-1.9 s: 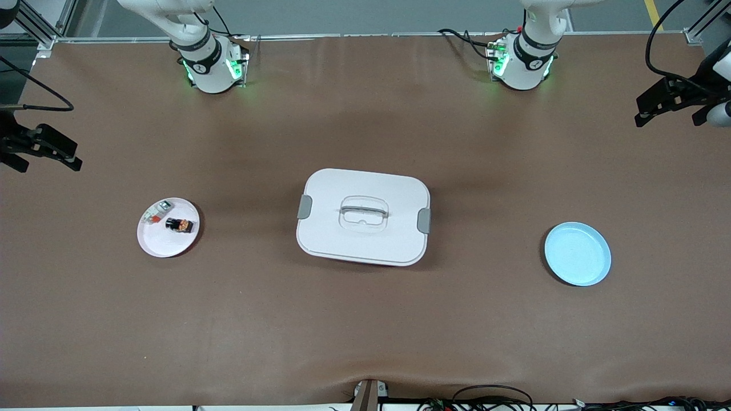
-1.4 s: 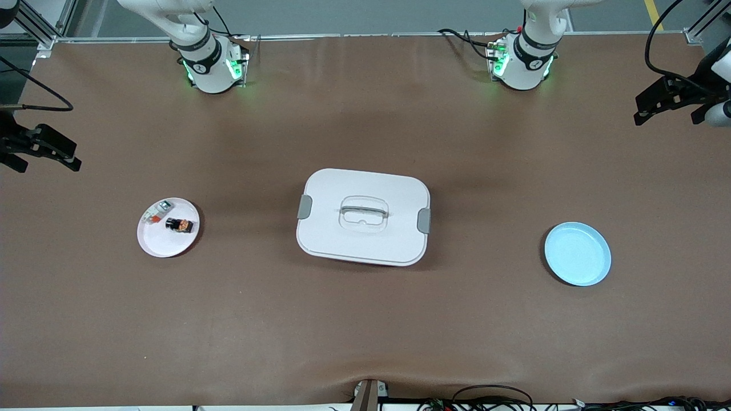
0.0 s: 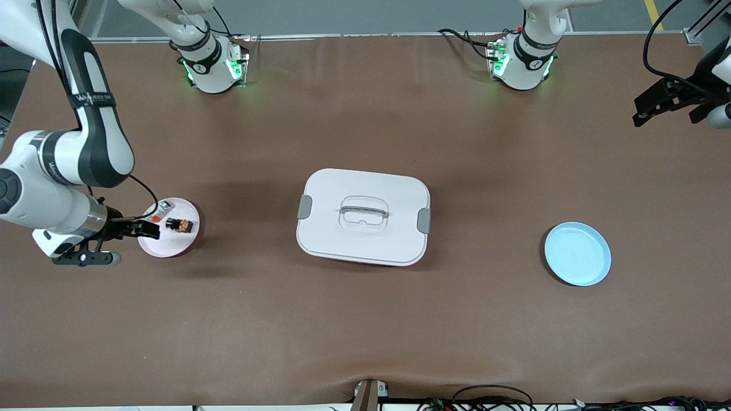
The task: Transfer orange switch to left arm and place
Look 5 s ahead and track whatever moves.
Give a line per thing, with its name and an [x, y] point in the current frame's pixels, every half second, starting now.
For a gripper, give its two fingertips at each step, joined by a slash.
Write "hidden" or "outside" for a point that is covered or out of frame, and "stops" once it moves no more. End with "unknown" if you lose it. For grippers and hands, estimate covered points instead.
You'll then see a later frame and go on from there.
black and orange switch: [179, 225] [179, 225] [179, 225] [179, 225] [179, 225] [179, 225] [181, 225] [181, 225] [171, 212] [199, 189] [302, 160]
robot's left gripper: [637, 122]/[689, 119] [636, 125]/[687, 122] [636, 125]/[687, 122] [635, 126]/[686, 124] [633, 129]/[683, 127] [630, 132]/[680, 129] [633, 132]/[683, 129] [635, 132]/[686, 129] [636, 132]/[687, 129] [638, 129]/[689, 126] [599, 123]/[645, 128]
robot's right gripper: [122, 236]/[156, 236] [139, 233]/[170, 234] [149, 226]/[178, 227] [154, 225]/[183, 229] [160, 226]/[188, 230] [163, 224]/[190, 228] [169, 224]/[191, 226] [169, 224]/[190, 227] [142, 210]/[167, 212] [168, 187]/[196, 192] [284, 146]/[309, 159]

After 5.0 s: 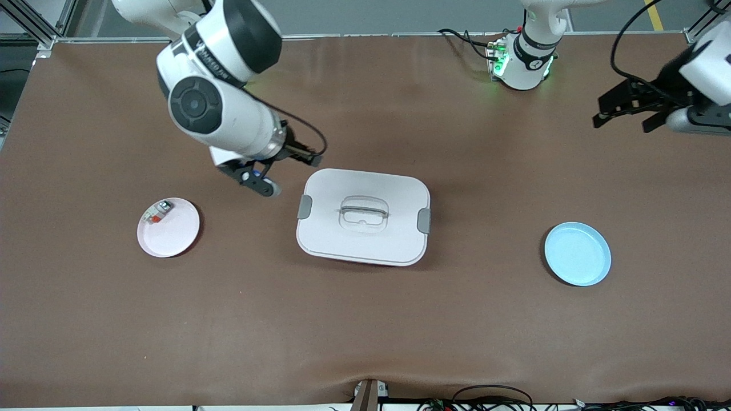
black and orange switch: [310, 158] [378, 163] [422, 164] [434, 167] [434, 167] [434, 167] [434, 167] [455, 176] [477, 185] [499, 195] [549, 213]
robot's left gripper: [594, 123]/[640, 128] [527, 113]/[566, 127] [465, 124]/[498, 140] [442, 126]/[471, 144] [440, 148]/[463, 162] [429, 151]/[449, 165] [421, 163]/[434, 171] [422, 165]/[433, 171] [440, 176]/[451, 182] [488, 196]/[501, 201] [541, 211]/[554, 218]
robot's right gripper: [292, 144]/[317, 158] [371, 148]/[387, 169] [421, 150]/[431, 175] [435, 150]/[444, 177] [435, 151]/[444, 177] [435, 151]/[444, 177] [435, 151]/[444, 177] [435, 152]/[444, 178] [431, 148]/[442, 183] [387, 142]/[404, 176] [289, 150]/[319, 167]

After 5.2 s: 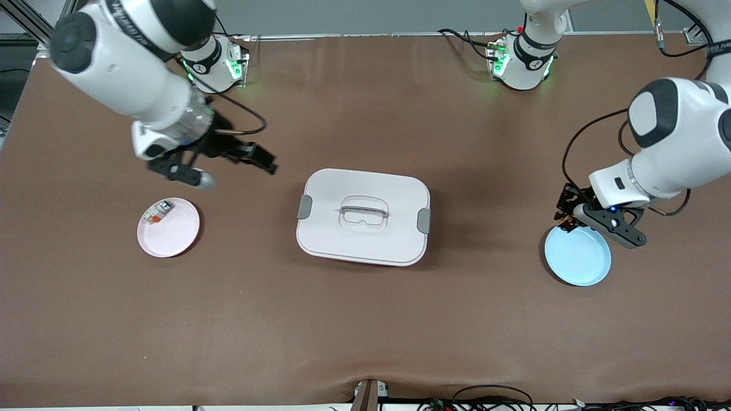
black and orange switch: [568, 219] [582, 234] [581, 251] stops
robot's left gripper: [557, 217]/[569, 225] [580, 234]/[590, 244] [580, 250]/[587, 260] [578, 253]/[583, 264] [574, 251]/[579, 263] [581, 249]/[596, 277] [598, 250]/[624, 278] [618, 235]/[660, 253] [641, 218]/[690, 221] [648, 185]/[697, 187] [652, 151]/[702, 151]
robot's right gripper: [243, 160]/[276, 170] [114, 182]/[152, 184] [52, 165]/[96, 166] [43, 155]/[89, 156] [41, 151]/[87, 153] [36, 150]/[83, 152] stops

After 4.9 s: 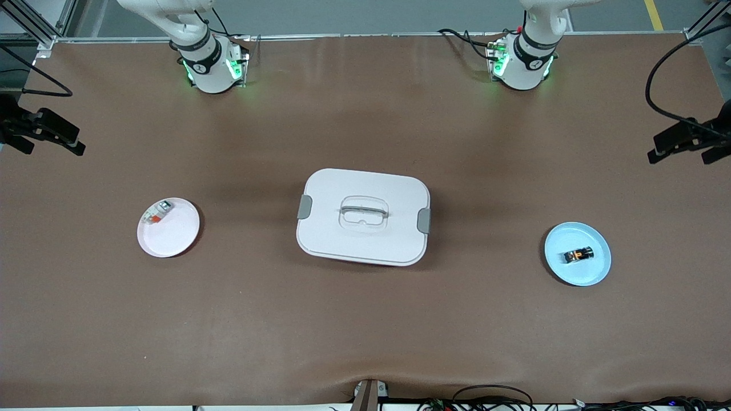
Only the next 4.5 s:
robot's left gripper: [652, 159]/[702, 160] [637, 129]/[688, 131] [627, 128]/[678, 130] [628, 129]/[679, 132] [628, 125]/[679, 127] [628, 114]/[679, 114] [628, 118]/[679, 117] [614, 125]/[664, 126] [620, 126]/[670, 127] [621, 126]/[671, 126]

